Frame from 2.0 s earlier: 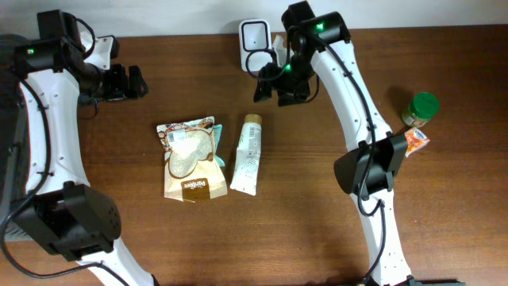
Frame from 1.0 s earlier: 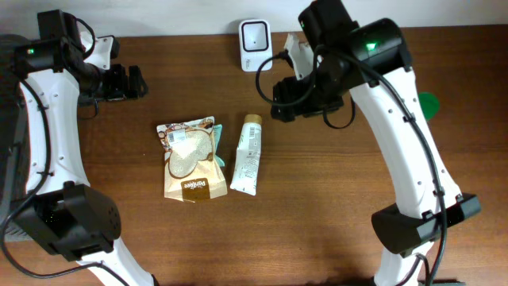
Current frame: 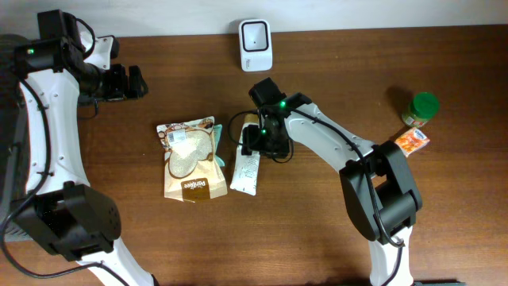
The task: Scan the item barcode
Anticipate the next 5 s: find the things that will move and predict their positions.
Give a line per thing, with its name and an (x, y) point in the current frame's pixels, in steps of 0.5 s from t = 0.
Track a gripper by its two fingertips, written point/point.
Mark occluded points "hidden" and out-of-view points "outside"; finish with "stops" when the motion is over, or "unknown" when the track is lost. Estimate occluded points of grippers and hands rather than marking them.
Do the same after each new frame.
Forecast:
white tube with gold cap: (248, 156) (247, 155) (247, 158) (249, 151) (268, 113) (273, 58) (275, 31) (274, 32) (272, 35) (286, 44) (364, 85)
robot's right gripper: (243, 151)/(264, 154) (239, 165)/(258, 168) (242, 165)/(243, 165) (248, 158)/(248, 158) (267, 126)/(267, 126) (275, 86)/(275, 86) (276, 40)/(277, 40) (280, 41)/(280, 41) (284, 43)/(284, 43) (284, 41)/(284, 41) (367, 89)/(368, 89)

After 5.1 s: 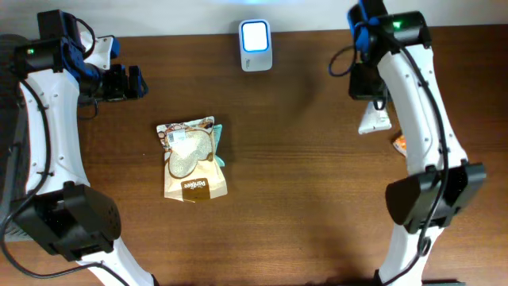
white tube with gold cap: (379, 94) (384, 112) (388, 130) (390, 138) stops
beige and brown pouch: (192, 160) (192, 160) (192, 160) (192, 160) (192, 160) (192, 160) (192, 160) (187, 162) (183, 167) stops
robot's left gripper: (109, 95)/(147, 89) (109, 95)/(147, 89) (109, 95)/(147, 89) (109, 95)/(147, 89) (109, 95)/(147, 89) (113, 96)/(151, 90) (123, 93)/(158, 87) stops
robot's right gripper: (374, 97)/(374, 97) (389, 135)/(391, 135) (373, 134)/(388, 138) (313, 116)/(326, 117) (264, 113)/(275, 111) (223, 140)/(233, 140) (217, 134)/(224, 135) (207, 134)/(214, 136) (208, 145)/(208, 145) (251, 132)/(253, 133) (208, 153)/(216, 153)

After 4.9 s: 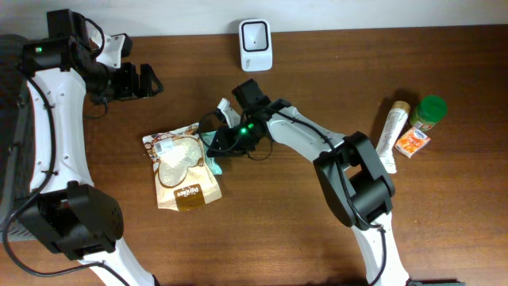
teal packet: (206, 154) (205, 155) (204, 155) (203, 156) (203, 156) (204, 156) (218, 152) (265, 142) (280, 141) (271, 141) (261, 140)
robot's right gripper: (209, 152)/(215, 152) (203, 148)/(213, 150) (197, 153)/(203, 154) (203, 147)/(211, 148) (201, 146)/(207, 147) (201, 147)/(206, 148) (217, 149)/(217, 149) (265, 141)/(265, 141) (282, 138)/(289, 138) (288, 139)/(297, 141) (266, 142)/(274, 144)

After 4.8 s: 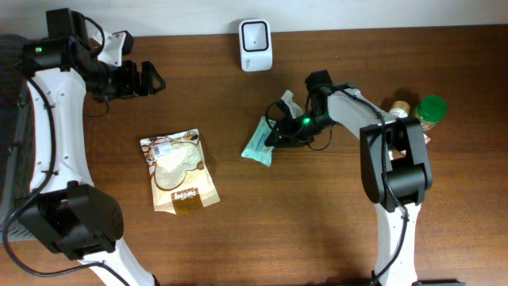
teal packet: (261, 141) (260, 137) (249, 130) (241, 128) (240, 127) (249, 127) (259, 129) (268, 135) (276, 141) (282, 146) (286, 145)
robot's right gripper: (267, 143)/(276, 144) (266, 137)/(274, 141) (251, 131)/(258, 135) (250, 128)/(260, 133) (237, 121)/(252, 126) (233, 126)/(238, 126) (270, 116)/(275, 115) (292, 140)/(301, 132) (243, 152)/(258, 142) (265, 129)/(281, 127) (254, 168)/(269, 167)

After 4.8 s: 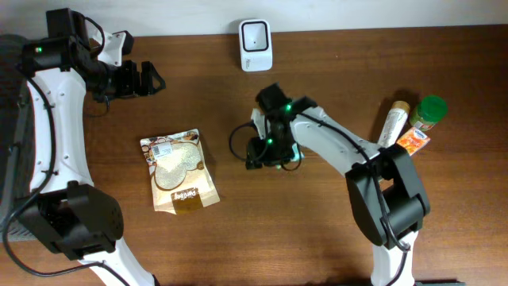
teal packet: (284, 146) (288, 142) (292, 139) (292, 139) (279, 142) (276, 132) (282, 115) (289, 92) (283, 55) (276, 29) (267, 56)
robot's right gripper: (248, 164)/(263, 163) (279, 164)/(296, 163) (301, 120)/(322, 121) (300, 128)/(312, 135) (284, 136)/(286, 138) (285, 138)/(285, 138) (296, 105)/(296, 105) (306, 91)/(306, 91) (293, 52)/(294, 52) (279, 14)/(279, 14) (269, 39)/(269, 39)

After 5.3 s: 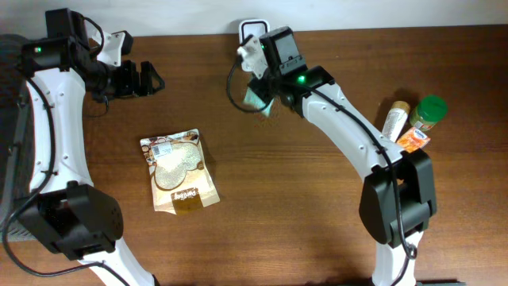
teal packet: (260, 95) (281, 131) (281, 131) (276, 132) (268, 134) (268, 134) (262, 137) (254, 139) (255, 128) (269, 97) (272, 68)
robot's right gripper: (259, 77)/(259, 77) (285, 112)/(285, 112) (301, 124)/(306, 125) (289, 146)/(293, 146) (256, 153)/(262, 151) (291, 110)/(311, 109) (277, 125)/(289, 125) (259, 133)/(260, 134) (263, 134)/(263, 134) (286, 81)/(286, 81) (292, 72)/(293, 72)

